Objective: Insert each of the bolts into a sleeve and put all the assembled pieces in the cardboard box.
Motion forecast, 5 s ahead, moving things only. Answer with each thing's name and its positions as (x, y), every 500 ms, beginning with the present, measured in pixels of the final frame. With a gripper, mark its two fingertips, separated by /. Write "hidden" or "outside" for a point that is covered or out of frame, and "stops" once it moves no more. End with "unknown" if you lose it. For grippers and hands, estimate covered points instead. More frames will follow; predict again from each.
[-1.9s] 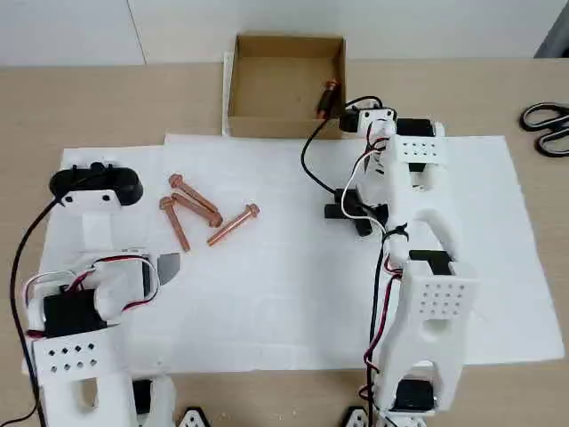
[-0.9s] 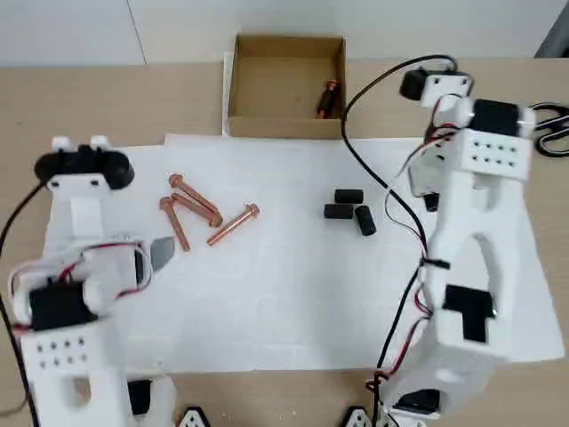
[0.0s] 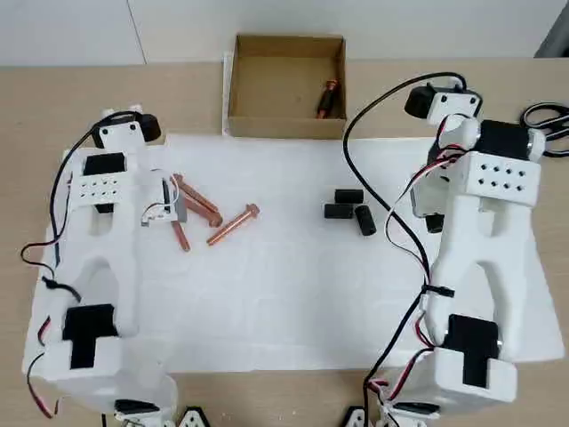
copper bolt: (174, 223) (174, 223) (163, 233) (167, 236) (177, 262) (180, 271) (180, 272) (180, 272) (171, 258) (160, 242) (154, 222)
black sleeve: (435, 220) (435, 220) (435, 220) (432, 228) (432, 228) (431, 233) (431, 234) (431, 234) (432, 233) hidden (421, 240)
left gripper: (149, 218)/(185, 221) (153, 218)/(188, 220) (153, 221)/(167, 220) (160, 222)/(175, 223) (174, 247)/(189, 252) (179, 256)/(193, 263) (180, 257)/(194, 263) (180, 256)/(194, 262) (169, 243)/(184, 250) (156, 227)/(172, 232) (144, 209)/(164, 212)
right gripper: (426, 216)/(445, 220) (426, 216)/(445, 220) (426, 216)/(445, 220) (423, 224)/(442, 227) (423, 224)/(442, 227) (422, 229)/(441, 232) (421, 230)/(441, 233) (421, 230)/(441, 233) (423, 229)/(442, 232) (436, 232)/(455, 236) (411, 242)/(431, 240)

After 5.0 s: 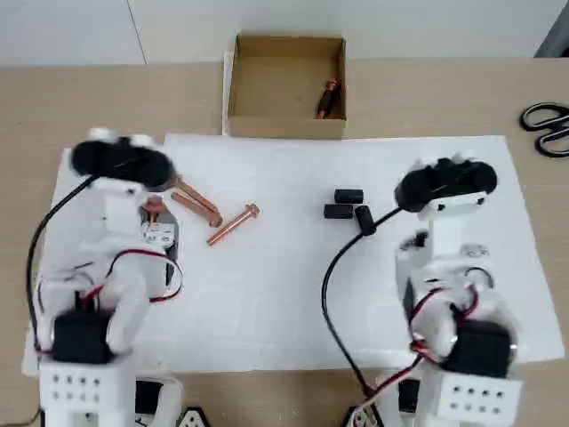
copper bolt: (154, 222) (182, 201) (227, 191) (255, 211) (261, 215) (261, 216) (264, 224) (266, 232) (266, 252) (271, 262) (273, 264)
black sleeve: (421, 240) hidden (291, 259) (288, 255) (285, 257) (283, 261) (281, 263) (279, 264) hidden (274, 271) (275, 270)
left gripper: (144, 209)/(164, 212) (172, 190)/(192, 193) (217, 179)/(239, 179) (246, 199)/(267, 201) (252, 204)/(272, 206) (252, 205)/(273, 207) (255, 214)/(275, 217) (258, 224)/(277, 227) (256, 245)/(276, 250) (252, 251)/(283, 266) (221, 228)/(267, 229)
right gripper: (411, 242)/(431, 240) (340, 224)/(359, 219) (282, 264)/(300, 253) (277, 261)/(297, 250) (275, 264)/(294, 252) (273, 269)/(292, 255) (272, 271)/(290, 257) (271, 273)/(289, 259) (269, 275)/(287, 261) (269, 275)/(286, 261) (266, 270)/(285, 259)

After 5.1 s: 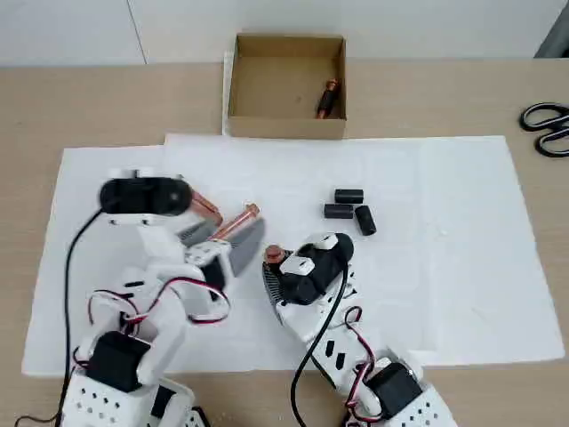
copper bolt: (274, 263) (350, 231) hidden hidden hidden hidden (317, 84) stops
black sleeve: (276, 270) hidden hidden hidden hidden (315, 101) stops
left gripper: (213, 222)/(263, 219) (131, 237)/(184, 235) (128, 243)/(181, 242) (127, 247)/(180, 246) stops
right gripper: (265, 269)/(285, 259) (340, 234)/(360, 228) (326, 133)/(345, 128) (313, 77)/(330, 72) (302, 85)/(326, 79) (304, 77)/(338, 69) (341, 66)/(380, 61) (372, 101)/(411, 99) (372, 193)/(408, 193) (360, 213)/(394, 213) (350, 222)/(383, 219)

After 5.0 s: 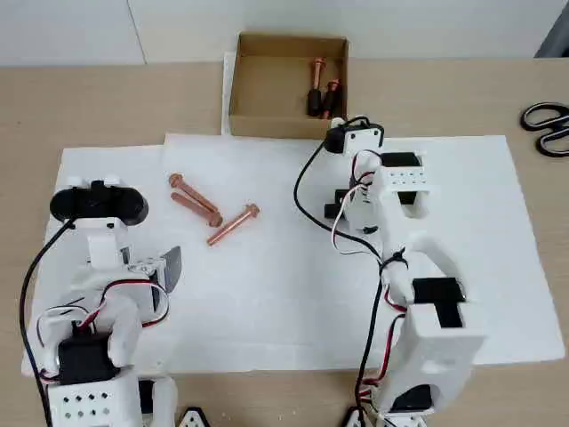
black sleeve: (365, 221) (365, 221) hidden hidden hidden (364, 236) (371, 240) (392, 223) (411, 209) (410, 218) (410, 218)
left gripper: (127, 247)/(180, 246) (127, 247)/(180, 246) (127, 247)/(180, 246) (129, 249)/(181, 248) (130, 250)/(181, 249) (130, 250)/(181, 249) (130, 250)/(181, 249) (135, 245)/(185, 247) (171, 225)/(215, 241) (217, 218)/(252, 238) (223, 216)/(255, 236)
right gripper: (350, 222)/(383, 219) (359, 222)/(391, 219) (365, 229)/(395, 226) (361, 240)/(389, 235) (354, 245)/(381, 238) (354, 244)/(376, 236) (362, 239)/(381, 235) (383, 222)/(402, 220) (402, 207)/(421, 208) (400, 214)/(420, 216) (400, 214)/(420, 216)

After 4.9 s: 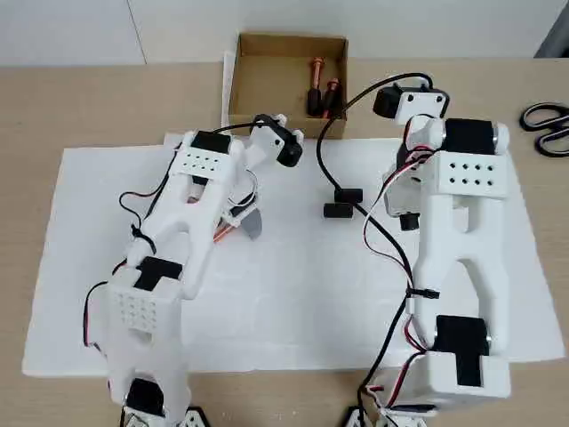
copper bolt: (234, 224) hidden hidden hidden hidden hidden hidden hidden (238, 200) (242, 205) (246, 212)
left gripper: (222, 218)/(255, 238) (228, 211)/(253, 227) (233, 203)/(251, 215) (219, 182)/(234, 191) (198, 172)/(214, 179) (186, 193)/(204, 198) (180, 208)/(201, 212) (201, 201)/(223, 202) (222, 193)/(245, 192) (231, 197)/(253, 195) (236, 204)/(258, 202)
right gripper: (400, 214)/(420, 216) (400, 214)/(420, 216) (400, 214)/(420, 216) (407, 205)/(427, 206) (409, 200)/(429, 201) (396, 213)/(417, 211) (376, 228)/(397, 223) (324, 246)/(344, 238) (273, 265)/(291, 252) (261, 269)/(279, 256) (260, 270)/(278, 256)

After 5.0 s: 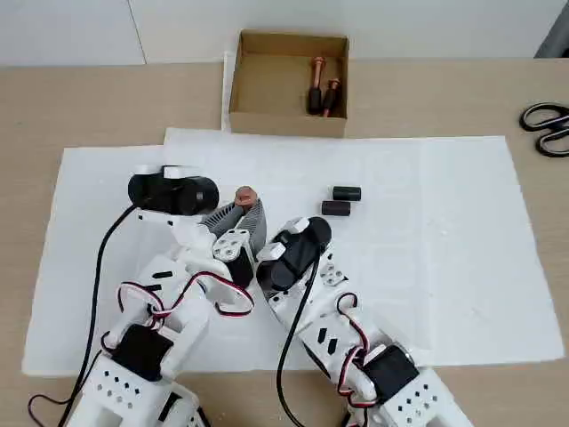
copper bolt: (246, 212) (252, 218) (254, 226) (259, 236) (261, 247) (264, 252) hidden hidden hidden hidden (357, 216)
left gripper: (236, 204)/(258, 202) (242, 211)/(264, 209) (244, 220)/(267, 218) (249, 229)/(270, 230) (251, 241)/(271, 244) (253, 246)/(273, 250) (259, 245)/(282, 261) (240, 242)/(268, 251) (199, 242)/(229, 244) (149, 245)/(178, 242) (109, 246)/(136, 241)
right gripper: (260, 270)/(278, 256) (260, 270)/(278, 257) (260, 270)/(278, 257) (260, 270)/(278, 256) (259, 270)/(277, 257) (259, 270)/(276, 257) (259, 270)/(277, 256) (263, 268)/(281, 254) (285, 256)/(304, 245) (319, 238)/(338, 230) (347, 224)/(366, 218)

